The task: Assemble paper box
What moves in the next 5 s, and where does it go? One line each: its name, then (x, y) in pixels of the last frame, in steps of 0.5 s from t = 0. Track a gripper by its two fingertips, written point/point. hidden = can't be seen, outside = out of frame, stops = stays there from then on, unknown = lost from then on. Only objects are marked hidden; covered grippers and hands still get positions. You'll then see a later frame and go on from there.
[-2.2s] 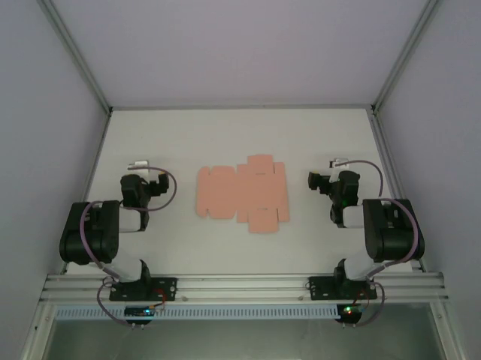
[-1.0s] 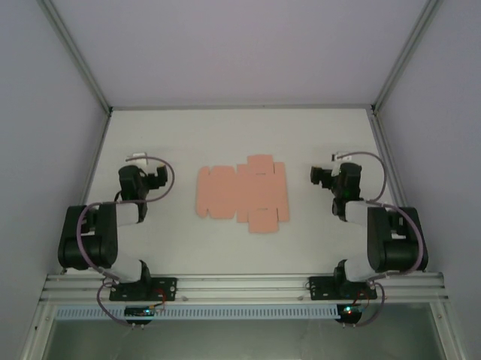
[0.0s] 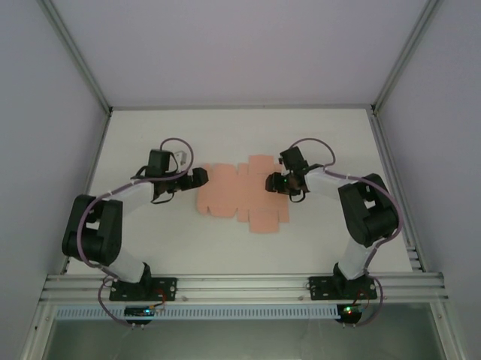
pink cardboard box blank: (243, 192) (242, 179) (241, 166) (239, 154) (239, 146) (240, 147) (240, 149) (248, 160) (248, 184) (243, 198) (242, 199)
robot's left gripper: (187, 180)/(206, 175) (204, 182)/(214, 178) (212, 170)/(212, 169) (203, 145)/(203, 145) (199, 145)/(199, 145) (199, 147)/(199, 147) (198, 150)/(198, 150) (186, 161)/(198, 156) (164, 184)/(186, 175) (181, 167)/(200, 159) (209, 159)/(223, 152)
robot's right gripper: (268, 184)/(280, 186) (267, 182)/(278, 184) (271, 176)/(286, 179) (283, 161)/(294, 162) (283, 162)/(286, 162) (281, 163)/(283, 163) (282, 163)/(285, 163) (285, 162)/(285, 162) (280, 181)/(281, 181) (260, 165)/(260, 165) (253, 163)/(253, 163)

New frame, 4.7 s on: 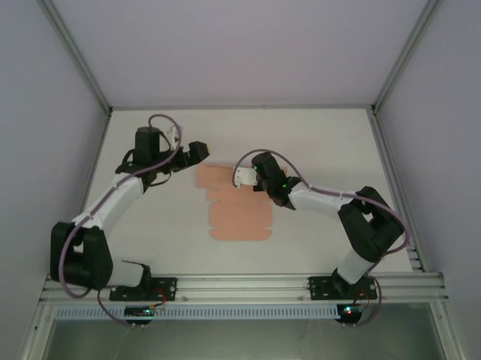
robot's left gripper: (193, 155)/(209, 149) (214, 161)/(227, 156) (219, 169)/(231, 163) (234, 167)/(237, 164) (234, 168)/(238, 165) (192, 170)/(211, 164) (175, 189)/(196, 182) (188, 182)/(207, 179) (207, 180)/(217, 179) (216, 176)/(221, 175) (217, 180)/(224, 178)

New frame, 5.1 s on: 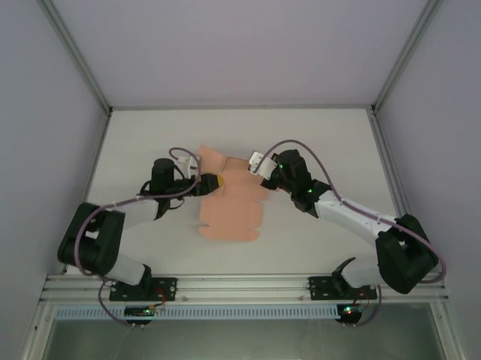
robot's left gripper: (213, 179)/(222, 178) (182, 177)/(200, 173) (194, 182)/(207, 177) (209, 179)/(215, 177) (215, 183)/(216, 182) (194, 186)/(212, 181) (166, 155)/(189, 149) (177, 164)/(195, 160) (200, 178)/(211, 178) (210, 179)/(221, 183) (217, 179)/(226, 184)
robot's right gripper: (258, 160)/(258, 160) (259, 160)/(259, 160) (259, 160)/(259, 160) (257, 161)/(257, 161) (253, 168)/(253, 168) (255, 168)/(255, 168) (247, 163)/(247, 163) (248, 161)/(248, 161) (251, 161)/(251, 161) (250, 164)/(250, 164) (250, 170)/(250, 170)

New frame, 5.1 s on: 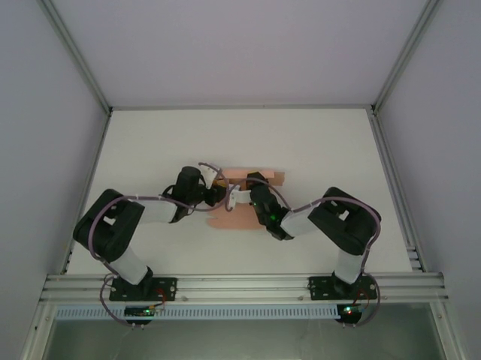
pink cardboard box blank: (243, 196) (243, 194) (243, 193) (242, 193) (239, 191) (236, 189) (233, 187) (233, 189) (234, 191) stops
robot's left gripper: (217, 179)/(226, 184) (221, 176)/(223, 176) (222, 171)/(225, 172) (222, 170)/(223, 170) (215, 167)/(217, 167) (223, 173)/(224, 173) (219, 165)/(220, 165) (212, 168)/(218, 168) (211, 171)/(222, 172) (218, 174)/(220, 174) (216, 172)/(218, 172)
robot's right gripper: (250, 172)/(250, 172) (253, 171)/(253, 171) (254, 169)/(254, 169) (252, 169)/(253, 167) (265, 167)/(288, 150) (261, 175)/(266, 170) (259, 173)/(259, 173) (257, 174)/(258, 174) (260, 180)/(260, 180) (263, 179)/(263, 179) (276, 165)/(302, 160)

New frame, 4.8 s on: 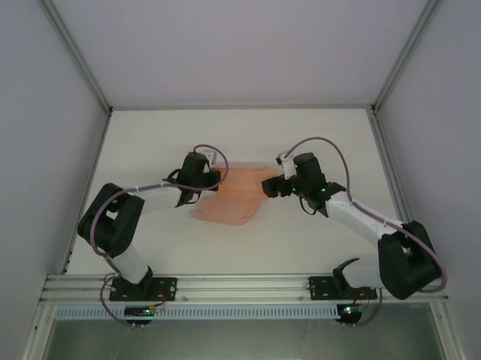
robot's right gripper: (264, 180)/(283, 171) (272, 157)/(297, 153) (259, 161)/(283, 156) (264, 172)/(277, 166) (260, 173)/(261, 172) (264, 172)/(275, 167) (262, 161)/(284, 153) (249, 170)/(272, 161) (255, 165)/(282, 159) (274, 199)/(299, 193) (261, 190)/(284, 182)

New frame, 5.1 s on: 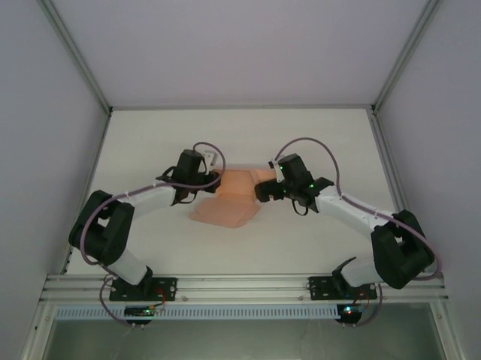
pink cardboard box blank: (233, 193) (232, 193) (234, 192) (234, 192) (230, 193) (230, 193) (234, 191) (242, 188) (243, 187) (245, 189) (250, 186)
robot's right gripper: (258, 187)/(281, 179) (251, 185)/(274, 176) (282, 174)/(307, 169) (287, 183)/(306, 182) (266, 189)/(278, 182) (250, 189)/(258, 183) (249, 182)/(256, 179) (261, 174)/(261, 174) (260, 172)/(265, 171) (261, 170)/(262, 170) (269, 167)/(270, 167)

